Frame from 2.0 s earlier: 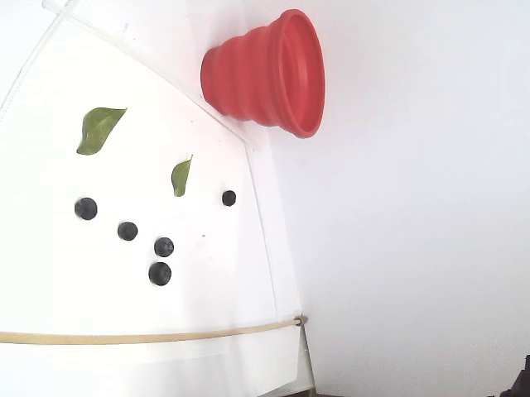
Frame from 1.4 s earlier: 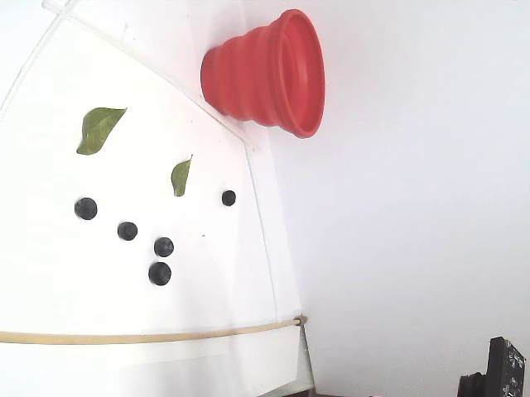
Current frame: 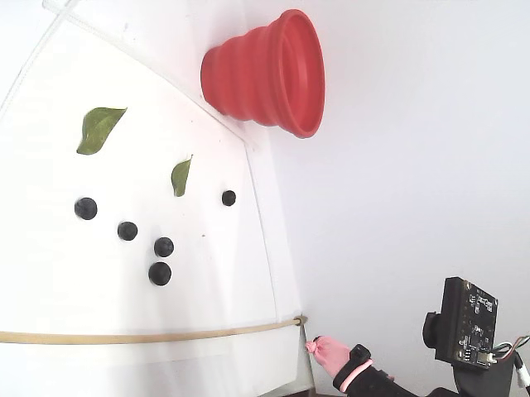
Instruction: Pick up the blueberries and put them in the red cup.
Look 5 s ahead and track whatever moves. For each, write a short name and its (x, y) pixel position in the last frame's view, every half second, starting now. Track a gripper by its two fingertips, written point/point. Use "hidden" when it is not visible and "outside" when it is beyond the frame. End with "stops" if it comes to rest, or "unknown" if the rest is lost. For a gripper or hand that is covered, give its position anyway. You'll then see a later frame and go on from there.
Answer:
pink-tipped gripper: (310, 346)/(325, 347) (279, 314)/(298, 318) (223, 301)/(250, 304) (192, 288)/(223, 288) (169, 263)/(200, 265) (138, 243)/(171, 245) (115, 227)/(146, 233) (89, 216)/(119, 225) (73, 205)/(103, 215) (65, 197)/(96, 208) (56, 194)/(86, 207)

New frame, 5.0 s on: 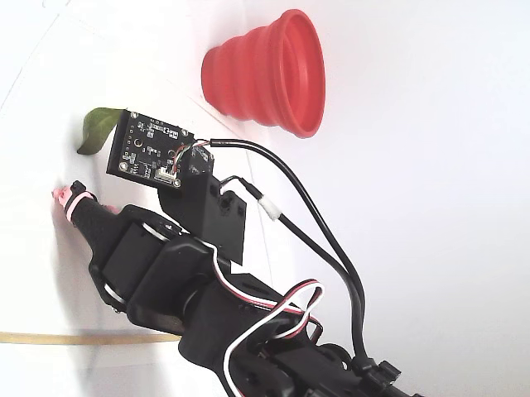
pink-tipped gripper: (56, 194)/(86, 207) (57, 192)/(84, 204) (59, 197)/(82, 206) (85, 205)/(105, 210) (135, 192)/(156, 198) (176, 191)/(194, 196) (212, 188)/(227, 194) (265, 156)/(278, 165) (290, 137)/(303, 147) (309, 127)/(320, 136) (320, 113)/(329, 123)

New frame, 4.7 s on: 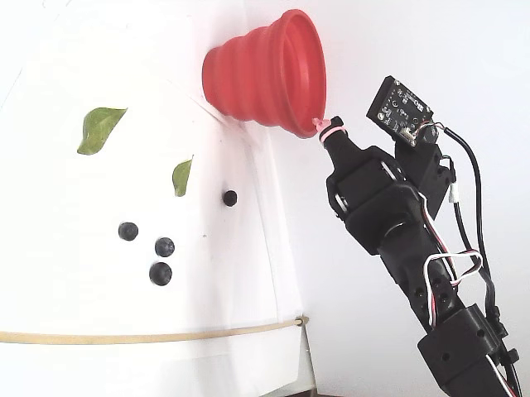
blueberry: hidden (285, 144) (184, 244) (182, 250) (182, 250) (182, 250) (182, 250) (182, 250) (182, 250) (182, 250) hidden
small green leaf: (181, 177) (181, 177) (171, 189) stops
pink-tipped gripper: (317, 122)/(327, 132) (322, 107)/(330, 117) (324, 96)/(331, 105) (294, 112)/(303, 121) (283, 121)/(292, 130) (279, 128)/(289, 137) (262, 142)/(276, 153) (231, 161)/(250, 175) (205, 176)/(228, 193) (179, 192)/(205, 210) (157, 202)/(185, 220)

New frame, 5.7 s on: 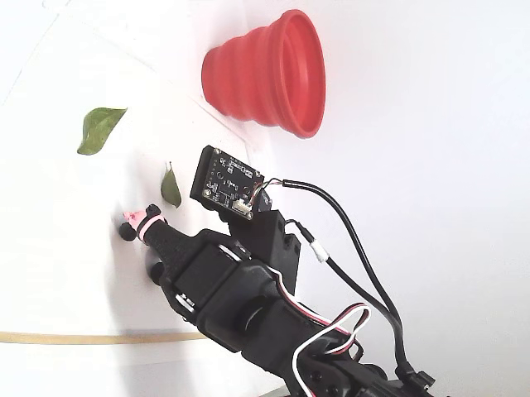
pink-tipped gripper: (128, 216)/(156, 233) (113, 217)/(141, 236) (109, 217)/(136, 235) (107, 217)/(133, 232) (107, 217)/(128, 227) (143, 206)/(162, 215) (172, 205)/(190, 214) (205, 189)/(222, 196) (248, 155)/(263, 162) (291, 133)/(304, 141) (316, 116)/(327, 126)

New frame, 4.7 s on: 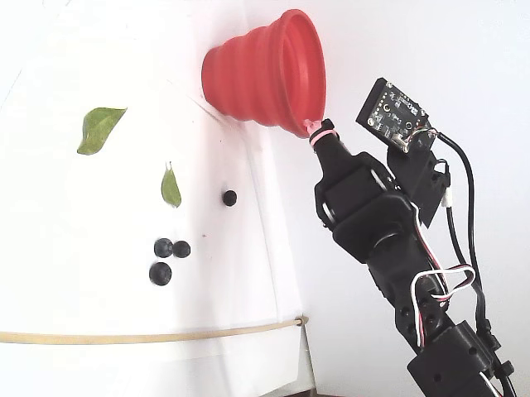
pink-tipped gripper: (308, 124)/(320, 133) (316, 114)/(327, 124) (318, 106)/(328, 116) (318, 94)/(328, 105) (316, 84)/(327, 96) (295, 101)/(308, 115) (300, 107)/(314, 122) (296, 119)/(311, 133) (289, 134)/(305, 147) (287, 149)/(302, 165) (286, 164)/(299, 182)

